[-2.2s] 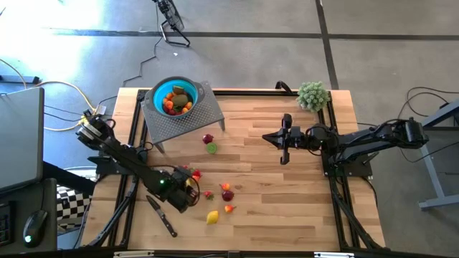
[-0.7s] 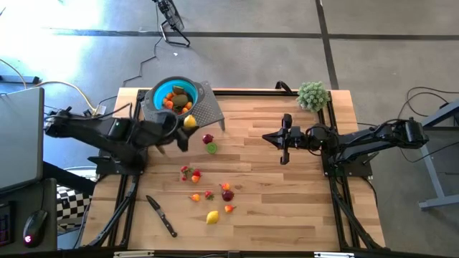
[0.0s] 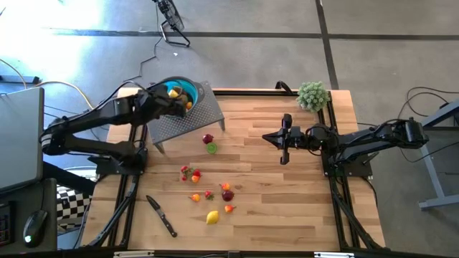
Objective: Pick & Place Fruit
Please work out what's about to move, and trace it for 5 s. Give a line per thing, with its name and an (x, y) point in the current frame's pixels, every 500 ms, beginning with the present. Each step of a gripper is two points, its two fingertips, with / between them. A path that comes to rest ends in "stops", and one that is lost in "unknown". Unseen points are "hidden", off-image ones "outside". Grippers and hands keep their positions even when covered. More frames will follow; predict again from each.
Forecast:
yellow lemon: (174, 93) (177, 92) (178, 96) (179, 100) hidden (178, 108) stops
robot's left gripper: (172, 96)/(181, 99) (169, 98)/(178, 100) (169, 97)/(180, 100) (174, 99)/(184, 102) (191, 111)/(197, 114) (197, 132)/(201, 139) (196, 158)/(198, 169) (191, 178)/(194, 189) (184, 177)/(188, 187) stops

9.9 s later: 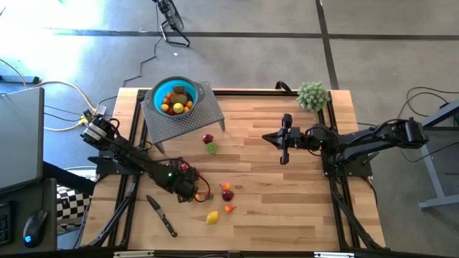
robot's left gripper: (188, 178)/(189, 179) (194, 183)/(194, 183) (200, 168)/(200, 168) (201, 142)/(201, 142) (185, 109)/(185, 109) (172, 91)/(172, 91) (170, 87)/(170, 87) (170, 87)/(172, 89) (173, 89)/(174, 90) (190, 99)/(191, 100) (196, 127)/(197, 128)

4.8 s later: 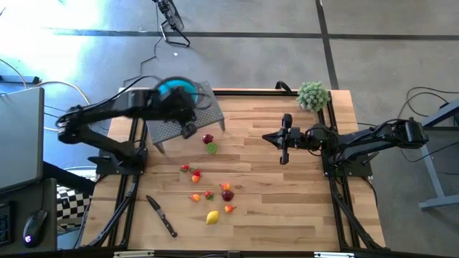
robot's left gripper: (194, 113)/(195, 114) (196, 152)/(196, 153) (190, 175)/(190, 176) (177, 174)/(177, 174) (177, 176)/(177, 176) (174, 173)/(177, 175) (173, 170)/(181, 176) (175, 172)/(183, 178) (174, 170)/(182, 175) stops

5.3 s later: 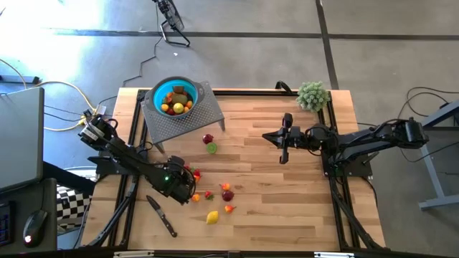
red strawberry: (185, 168) (185, 168) (185, 168) (185, 168) (185, 168) (186, 167) (190, 173) (190, 152) (190, 131) (189, 114) hidden
robot's left gripper: (176, 169)/(185, 173) (177, 169)/(185, 173) (177, 169)/(186, 174) (179, 170)/(184, 173) (181, 171)/(181, 172) (181, 173)/(181, 173) (184, 174)/(184, 174) (187, 161)/(188, 161) (187, 137)/(187, 138) (180, 113)/(181, 113) (171, 97)/(171, 97)

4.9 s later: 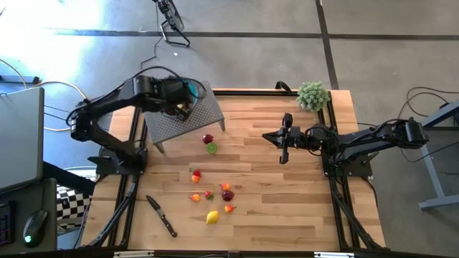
robot's left gripper: (173, 99)/(173, 99) (169, 95)/(170, 95) (166, 105)/(166, 106) (166, 103)/(167, 104) (165, 103)/(167, 104) (169, 99)/(169, 99) (180, 108)/(180, 108) (189, 144)/(189, 144) (189, 164)/(190, 164) (190, 163)/(190, 163) (192, 185)/(192, 185)

